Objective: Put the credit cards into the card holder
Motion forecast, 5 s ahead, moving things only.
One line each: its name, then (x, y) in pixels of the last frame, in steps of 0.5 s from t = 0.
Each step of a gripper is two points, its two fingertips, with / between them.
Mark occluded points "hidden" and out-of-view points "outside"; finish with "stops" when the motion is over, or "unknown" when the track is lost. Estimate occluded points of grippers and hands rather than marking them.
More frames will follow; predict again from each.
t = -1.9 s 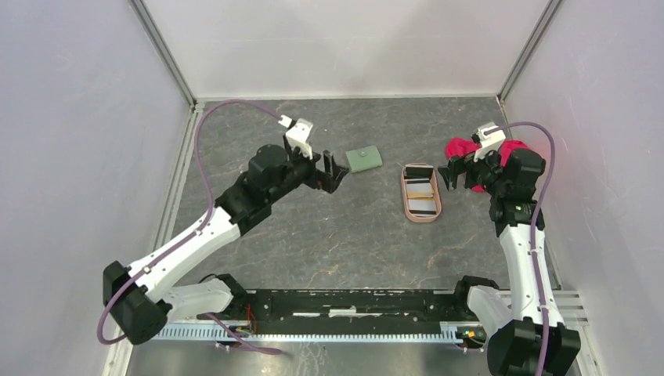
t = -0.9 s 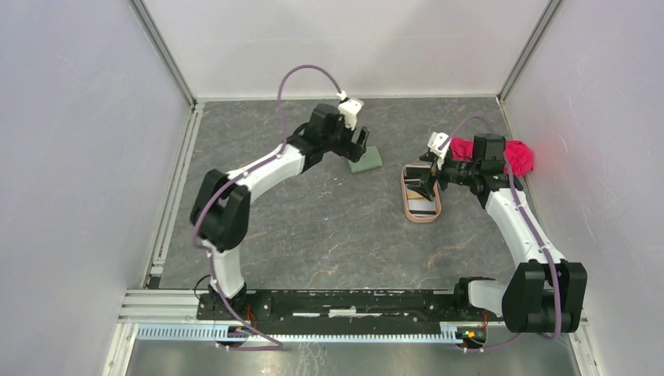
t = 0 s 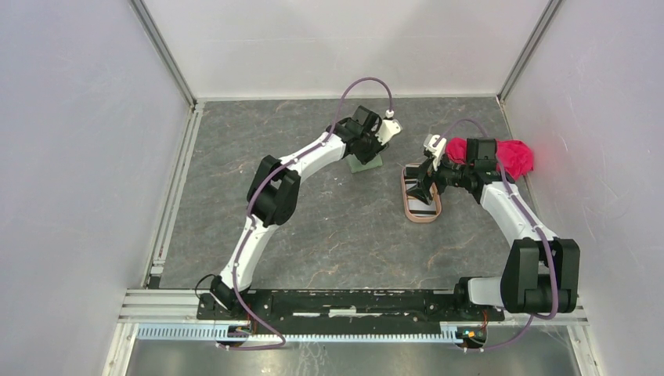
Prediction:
green card holder: (363, 159) (363, 159) (359, 157) (355, 156) (352, 156) (349, 156) (348, 155) (347, 154) (347, 154) (354, 170) (353, 191)
robot's left gripper: (365, 151)/(371, 159) (362, 148)/(367, 155) (359, 147)/(363, 153) (351, 144)/(357, 151) (347, 145)/(354, 152) (343, 145)/(352, 152) (341, 145)/(349, 152) (342, 147)/(348, 151) (345, 148)/(346, 149) (347, 160)/(347, 160) (337, 197)/(337, 197)
robot's right gripper: (407, 191)/(418, 168) (408, 191)/(419, 168) (408, 191)/(419, 168) (408, 191)/(420, 168) (408, 190)/(420, 168) (408, 190)/(420, 168) (408, 190)/(420, 168) (408, 190)/(420, 168) (408, 190)/(420, 168) (395, 193)/(405, 175) (375, 199)/(378, 192)

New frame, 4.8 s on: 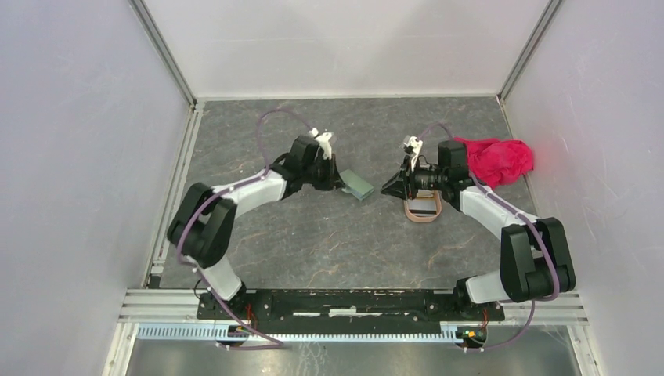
green card holder: (356, 185) (346, 205) (340, 216) (336, 220) (345, 221) (348, 224) (352, 228) (352, 228) (351, 228) (347, 224) (344, 224)
robot's left gripper: (343, 185)/(343, 185) (331, 209)/(331, 209) (332, 220)/(332, 220) (332, 227)/(332, 227) (321, 232)/(321, 232) (325, 226)/(325, 226) (334, 226)/(334, 226) (334, 227)/(334, 227) (336, 227)/(336, 227) (333, 231)/(333, 231) (333, 236)/(333, 236)
robot's right gripper: (381, 191)/(382, 188) (355, 219)/(359, 198) (351, 225)/(357, 202) (352, 214)/(353, 211) (369, 215)/(369, 215) (392, 227)/(397, 220) (357, 226)/(356, 214) (351, 237)/(353, 218) (350, 241)/(354, 222) (355, 230)/(358, 218) (351, 236)/(354, 221)

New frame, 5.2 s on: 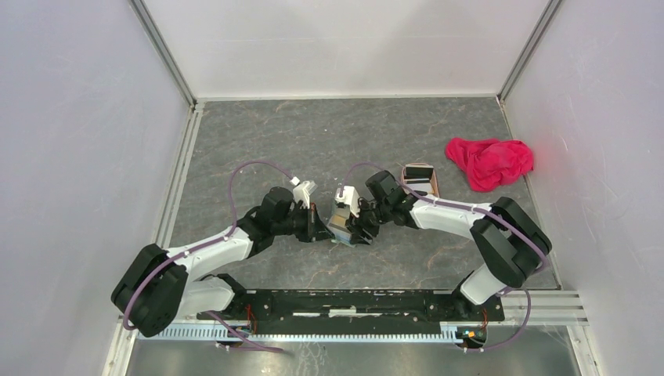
green card holder: (344, 225) (344, 223) (340, 217) (339, 215) (338, 217) (338, 220) (337, 223) (349, 231) (358, 239) stops
robot's left gripper: (334, 236)/(334, 236) (335, 240)/(335, 240) (335, 241)/(335, 241) (336, 246)/(336, 246) (335, 250)/(335, 250) (332, 254)/(332, 254) (321, 253)/(321, 253) (318, 241)/(318, 241) (321, 212)/(321, 212) (323, 214)/(328, 214) (311, 208)/(327, 208)
robot's right gripper: (350, 241)/(353, 227) (352, 237)/(355, 224) (355, 225)/(357, 219) (355, 222)/(356, 218) (348, 201)/(350, 196) (334, 206)/(337, 188) (332, 207)/(338, 191) (355, 211)/(358, 205) (373, 230)/(381, 218) (367, 239)/(367, 238) (359, 272)/(359, 272)

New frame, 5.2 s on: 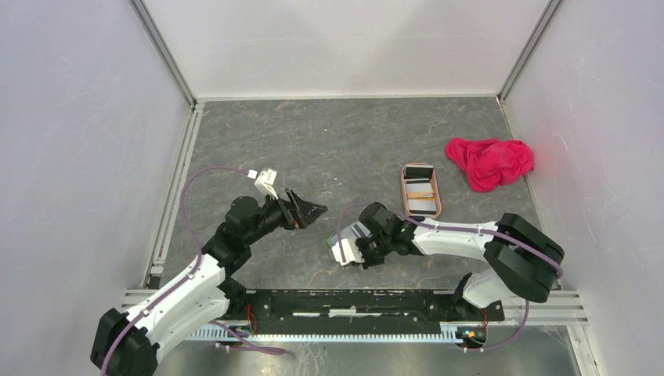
green card holder: (356, 239) (358, 225) (358, 224) (358, 224) (358, 224) (358, 224) (360, 224) stops
robot's left gripper: (309, 207)/(325, 206) (312, 211)/(321, 207) (335, 223)/(347, 220) (338, 223)/(354, 220) (336, 226)/(352, 223) (337, 227)/(353, 224) (342, 228)/(356, 226) (347, 224)/(360, 222) (356, 219)/(367, 217) (365, 225)/(375, 223) (372, 224)/(382, 222)
robot's right gripper: (356, 263)/(356, 263) (348, 243)/(347, 241) (365, 225)/(365, 224) (369, 227)/(369, 226) (367, 226)/(367, 225) (367, 226)/(367, 225) (367, 226)/(367, 225) (369, 225)/(369, 224) (372, 219)/(373, 217) (377, 217)/(378, 214) (379, 216)/(380, 214)

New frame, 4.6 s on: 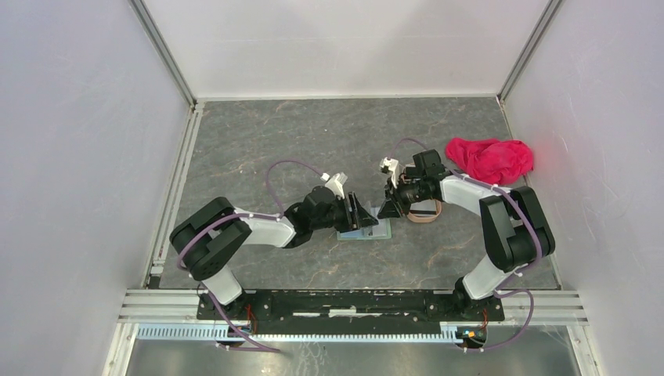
green card holder: (364, 223) (364, 223) (364, 223) (364, 223) (362, 223) (362, 223) (354, 225) stops
robot's left gripper: (367, 224)/(377, 222) (372, 223)/(382, 221) (362, 210)/(373, 209) (356, 214)/(366, 214) (359, 218)/(369, 218) (358, 223)/(370, 223) (358, 225)/(370, 225) (342, 222)/(358, 221) (334, 218)/(349, 216) (328, 216)/(344, 213) (328, 223)/(341, 221)
robot's right gripper: (378, 216)/(378, 214) (379, 217)/(380, 215) (382, 215)/(383, 212) (383, 213)/(385, 209) (379, 225)/(380, 218) (375, 223)/(377, 216) (363, 225)/(365, 217) (351, 225)/(351, 217) (344, 224)/(345, 217) (354, 219)/(355, 210) (365, 224)/(365, 224)

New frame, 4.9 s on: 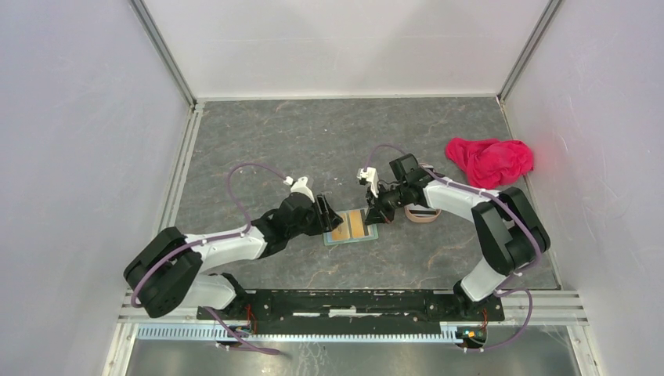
robot's right gripper: (364, 223)/(364, 223) (367, 225)/(367, 225) (367, 225)/(367, 225) (367, 225)/(367, 225) (363, 222)/(363, 222) (349, 230)/(349, 230) stops

